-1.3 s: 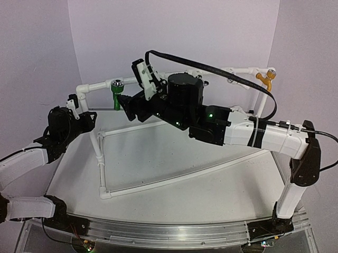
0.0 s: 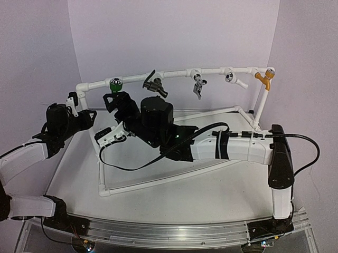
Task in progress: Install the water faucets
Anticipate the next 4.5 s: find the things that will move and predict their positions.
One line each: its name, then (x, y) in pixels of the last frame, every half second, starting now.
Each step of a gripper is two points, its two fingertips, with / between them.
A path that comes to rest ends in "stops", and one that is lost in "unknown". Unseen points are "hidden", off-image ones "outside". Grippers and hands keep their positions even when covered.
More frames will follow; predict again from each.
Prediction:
left gripper: (96, 112)/(90, 111) (96, 113)/(90, 111) (96, 113)/(90, 111) (96, 113)/(90, 111) (97, 113)/(91, 111) (97, 112)/(91, 111) (97, 112)/(91, 110) (97, 111)/(91, 109) (97, 110)/(91, 108) (98, 104)/(92, 103)
right gripper: (104, 96)/(111, 93) (105, 85)/(112, 83) (109, 91)/(119, 88) (108, 93)/(116, 87) (108, 97)/(120, 87) (109, 101)/(123, 86) (107, 105)/(126, 82) (106, 110)/(124, 83) (105, 115)/(123, 84) (112, 134)/(130, 99)

